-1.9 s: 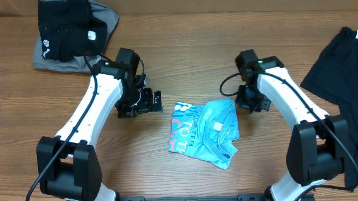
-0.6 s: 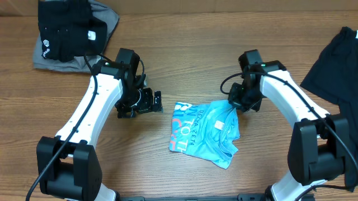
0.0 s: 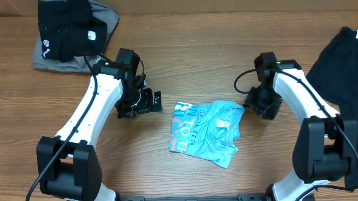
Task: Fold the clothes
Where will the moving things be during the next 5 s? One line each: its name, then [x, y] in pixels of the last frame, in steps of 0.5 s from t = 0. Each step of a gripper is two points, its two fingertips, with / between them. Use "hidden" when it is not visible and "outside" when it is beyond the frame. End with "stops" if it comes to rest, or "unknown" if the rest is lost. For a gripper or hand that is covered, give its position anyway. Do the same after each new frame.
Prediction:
light blue printed t-shirt: [207, 132] [207, 132] [207, 132] [210, 132] [213, 133] [215, 133] [215, 133] [215, 133] [215, 133] [215, 133] [216, 136]
robot's right gripper: [249, 113]/[264, 119] [236, 112]/[257, 119] [225, 140]/[237, 144] [241, 143]/[242, 143] [241, 142]/[268, 153] [225, 139]/[250, 148] [229, 141]/[251, 149] [211, 140]/[235, 143] [212, 141]/[235, 144] [224, 147]/[228, 148] [234, 153]/[235, 153]

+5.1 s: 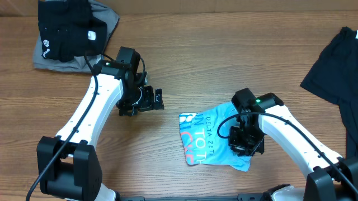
light blue printed t-shirt: [217, 137] [217, 137] [217, 138] [216, 138] [216, 138] [216, 138] [217, 138] [220, 138] [224, 138] stops
robot's left gripper: [137, 113]/[163, 108] [137, 113]/[163, 108] [137, 113]/[163, 108] [137, 113]/[163, 108] [137, 113]/[163, 108] [137, 113]/[163, 108] [137, 113]/[163, 108] [137, 114]/[163, 108] [137, 114]/[163, 108] [137, 113]/[163, 108] [166, 126]/[190, 126]
robot's right gripper: [235, 155]/[239, 156] [226, 136]/[246, 141] [217, 118]/[236, 123] [221, 121]/[230, 123] [226, 123]/[228, 124] [231, 124]/[236, 125] [224, 120]/[231, 122] [228, 126]/[228, 126] [239, 126]/[239, 126] [246, 132]/[247, 132] [250, 109]/[279, 122]

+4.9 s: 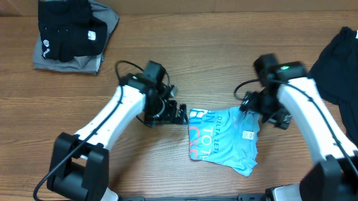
light blue printed t-shirt: [225, 138] [226, 138] [226, 136] [226, 134] [210, 118] [174, 85] [137, 52] [109, 31] [90, 24] [80, 23] [74, 25]
robot's left gripper: [163, 123]/[187, 122] [181, 132]/[203, 132] [194, 140]/[213, 135] [206, 140]/[210, 140] [182, 106]/[182, 106] [131, 58]/[132, 58] [110, 49]/[111, 49] [91, 16]/[92, 16] [62, 18]/[63, 17] [50, 17]/[53, 16] [41, 33]/[46, 31]
robot's right gripper: [246, 115]/[274, 126] [258, 105]/[287, 118] [258, 105]/[287, 118] [258, 105]/[287, 118] [258, 105]/[287, 119] [258, 110]/[288, 123] [259, 113]/[289, 126] [259, 114]/[290, 128] stops

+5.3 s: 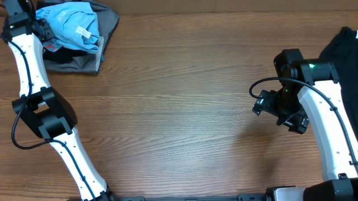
robot's left gripper: [34, 37]/[43, 33] [25, 38]/[46, 29] [42, 9]/[43, 8] [72, 22]/[73, 21] [78, 20]/[92, 12] [53, 28]/[70, 18] [62, 53]/[73, 47] [42, 41]/[58, 32] [49, 21]/[49, 21] [55, 28]/[60, 25] [53, 17]/[69, 7]

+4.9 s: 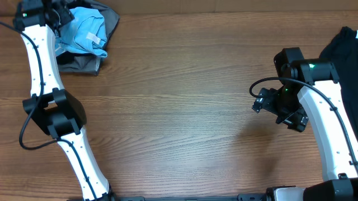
robot's left gripper: [53, 21]/[68, 11] [77, 29]/[91, 21] [78, 28]/[96, 19] [58, 6]/outside [62, 47]/[95, 32] [65, 119]/[104, 112] [50, 183]/[94, 181] [53, 182]/[96, 177] [59, 190]/[100, 184] stops
robot's right gripper: [258, 113]/[288, 127] [258, 112]/[288, 126] [258, 112]/[288, 126] [261, 101]/[291, 116] [287, 127]/[320, 145] [284, 157]/[314, 170] [282, 135]/[310, 147] [282, 136]/[310, 147] [280, 140]/[309, 152] stops

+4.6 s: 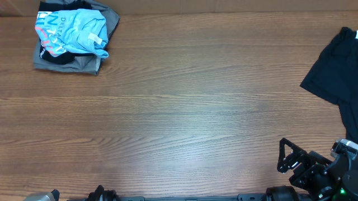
robot's left gripper: [59, 190]/[100, 184] [59, 190]/[100, 184] [59, 190]/[100, 184] [59, 190]/[100, 184] [59, 190]/[100, 184] [59, 190]/[100, 184] [59, 190]/[100, 184] [59, 190]/[100, 184] [59, 190]/[100, 184] [59, 190]/[100, 184] [69, 164]/[105, 158]
robot's right gripper: [280, 140]/[309, 152] [280, 140]/[309, 152] [284, 146]/[312, 157] [286, 147]/[314, 158] [268, 117]/[301, 115] [255, 111]/[285, 106] [252, 113]/[281, 109] [250, 116]/[278, 112] stops

